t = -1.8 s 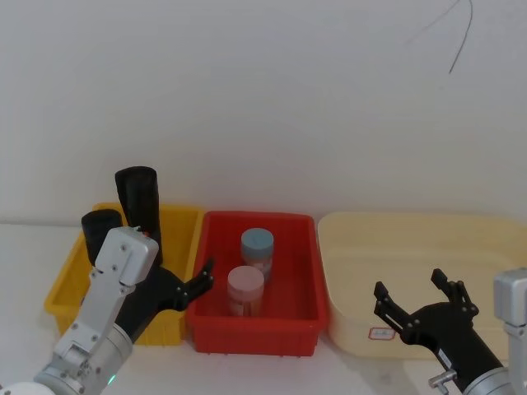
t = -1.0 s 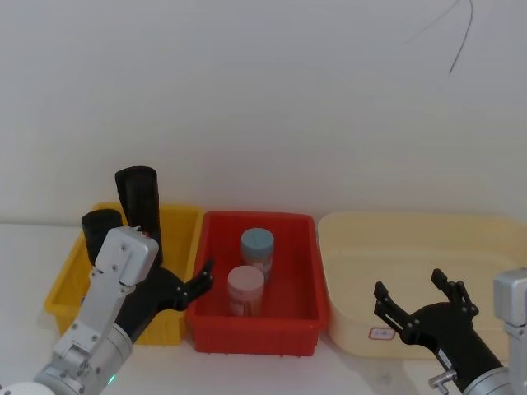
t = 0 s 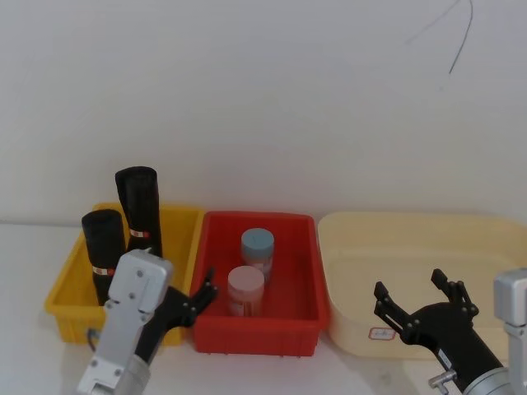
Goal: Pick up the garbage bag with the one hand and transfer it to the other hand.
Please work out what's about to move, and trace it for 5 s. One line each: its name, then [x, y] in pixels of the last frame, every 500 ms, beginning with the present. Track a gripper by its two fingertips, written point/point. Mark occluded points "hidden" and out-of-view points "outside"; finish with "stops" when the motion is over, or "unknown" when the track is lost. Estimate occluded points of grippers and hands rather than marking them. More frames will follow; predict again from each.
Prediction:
black garbage bag roll: [109, 260] [109, 260] [109, 260] [109, 260] [109, 260] [111, 258] [131, 243] [185, 213] [258, 200] [320, 200] [338, 201]
robot's left gripper: [156, 248]/[213, 272] [88, 259]/[151, 277] [66, 262]/[129, 276] [71, 250]/[132, 261] [81, 235]/[139, 245] [96, 223]/[138, 229] [124, 200]/[152, 207] [182, 162]/[209, 174] [265, 151]/[291, 166] [334, 154]/[360, 170] [343, 153]/[369, 168]

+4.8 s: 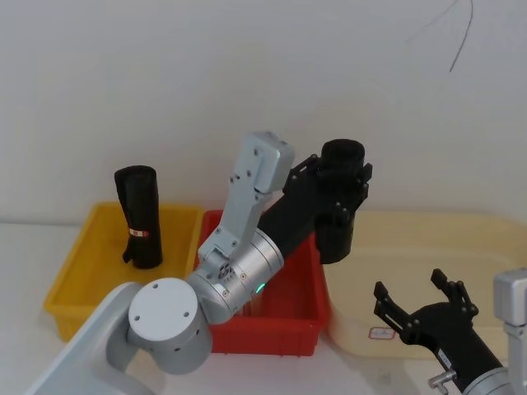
black garbage bag roll: [338, 201] [337, 201] [336, 200] [335, 200] [335, 200] [335, 200] [334, 200] [332, 200] [335, 198] [352, 194] [394, 189]
robot's left gripper: [345, 153]/[371, 168] [341, 152]/[368, 166] [340, 151]/[367, 166] [340, 151]/[367, 166] [340, 151]/[367, 166] [340, 151]/[367, 166] [340, 151]/[367, 166] [340, 151]/[367, 166] [336, 149]/[371, 168] [327, 145]/[381, 174] [326, 145]/[380, 174]
robot's right gripper: [378, 286]/[433, 272] [377, 285]/[432, 271] [349, 279]/[401, 256] [335, 262]/[385, 236] [333, 246]/[382, 221] [318, 245]/[366, 219] [306, 246]/[352, 218] [308, 237]/[336, 220] [312, 233]/[337, 218] [329, 226]/[354, 213] [371, 217]/[397, 208]

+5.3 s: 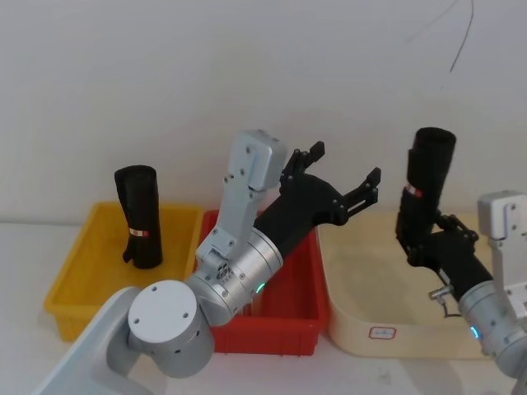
black garbage bag roll: [425, 188] [440, 249] [445, 256] stops
robot's left gripper: [326, 145]/[380, 174] [326, 145]/[380, 174] [326, 145]/[380, 174] [316, 143]/[371, 171] [266, 133]/[323, 160] [189, 136]/[251, 160] [155, 139]/[219, 162] [143, 140]/[208, 162] [140, 140]/[205, 162] stops
robot's right gripper: [400, 215]/[427, 208] [427, 214]/[472, 207] [420, 187]/[476, 177] [385, 167]/[443, 151] [350, 182]/[406, 163] [308, 205]/[360, 183] [251, 240]/[299, 210] [219, 279]/[262, 241] [227, 291]/[268, 254] [239, 298]/[278, 263] [237, 294]/[277, 260]

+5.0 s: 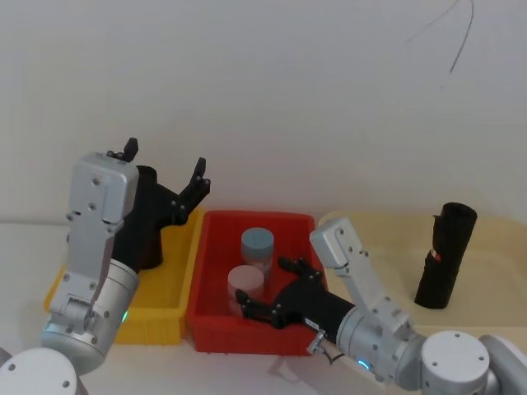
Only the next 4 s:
small jar with pink lid: [245, 292] [245, 292] [246, 291] [247, 291] [273, 270] [316, 235] [358, 201] [362, 227] [366, 254]
robot's right gripper: [237, 294]/[277, 260] [230, 292]/[270, 260] [224, 292]/[263, 262] [228, 290]/[255, 270] [233, 273]/[260, 254] [274, 201]/[304, 185] [341, 191]/[373, 178] [370, 234]/[401, 223] [368, 241]/[414, 225]

